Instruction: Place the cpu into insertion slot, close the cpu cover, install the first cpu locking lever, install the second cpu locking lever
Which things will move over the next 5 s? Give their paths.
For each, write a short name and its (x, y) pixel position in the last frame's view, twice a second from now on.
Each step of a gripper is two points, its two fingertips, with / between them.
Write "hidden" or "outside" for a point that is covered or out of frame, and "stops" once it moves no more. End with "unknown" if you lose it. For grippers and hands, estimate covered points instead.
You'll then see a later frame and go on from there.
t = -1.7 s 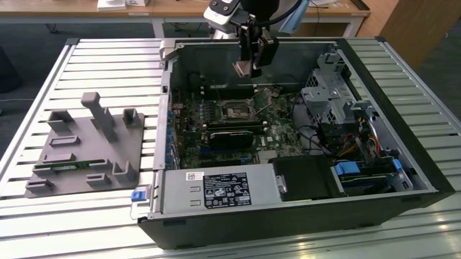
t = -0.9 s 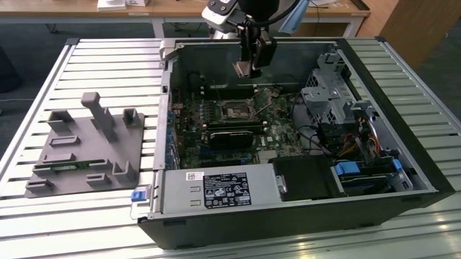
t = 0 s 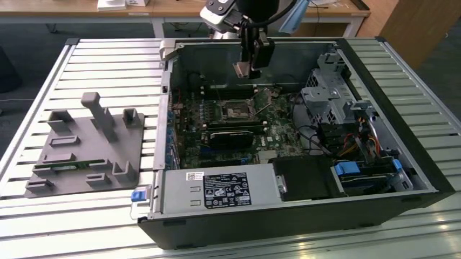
silver square CPU: (246, 69) (246, 69) (246, 70) (246, 70) (246, 71) (246, 73) (246, 75) (246, 78) stops
gripper: (253, 86)/(246, 72) (252, 87)/(247, 72) (252, 87)/(247, 72) (252, 87)/(247, 73) (251, 88)/(247, 74) (251, 90)/(247, 76) (251, 92)/(247, 78) (252, 94)/(248, 80) stops

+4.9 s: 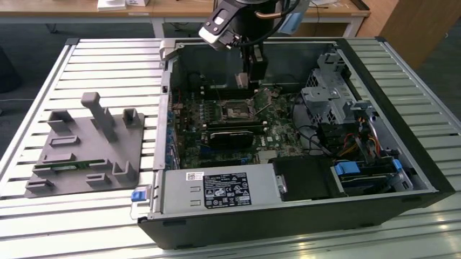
silver square CPU: (246, 80) (246, 82) (246, 83) (246, 84) (245, 86) (245, 87) (244, 88) (243, 90) (242, 91) (241, 93) (240, 95)
gripper: (252, 96)/(248, 82) (251, 98)/(247, 84) (251, 99)/(247, 85) (251, 100)/(247, 86) (251, 101)/(247, 88) (251, 103)/(247, 89) (249, 102)/(246, 89) (247, 104)/(244, 91) (246, 106)/(243, 93) (245, 108)/(242, 95) (244, 110)/(241, 97)

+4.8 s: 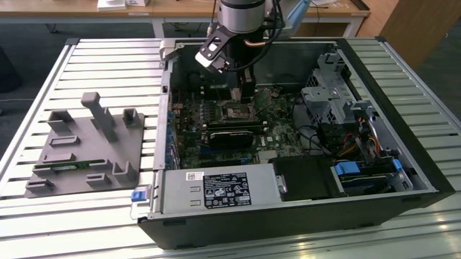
silver square CPU: (241, 94) (240, 96) (239, 98) (238, 100) (237, 103) (237, 104) (237, 106) stops
gripper: (244, 109)/(241, 96) (243, 110)/(240, 97) (241, 111)/(239, 98) (240, 114)/(238, 101) (240, 116)/(237, 103) (240, 118)/(237, 105) (239, 120)/(237, 107) stops

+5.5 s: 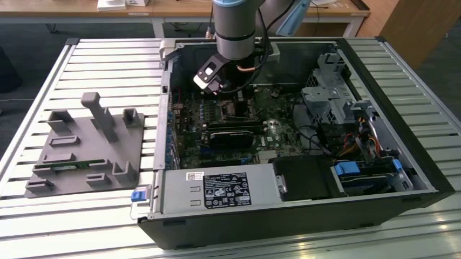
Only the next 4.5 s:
gripper: (239, 122)/(236, 110) (239, 123)/(236, 110) (239, 123)/(236, 110) (239, 123)/(236, 110) (239, 124)/(236, 109) (239, 124)/(236, 109) (239, 122)/(237, 107) (239, 120)/(237, 106) (239, 116)/(238, 109) (238, 113)/(238, 111)

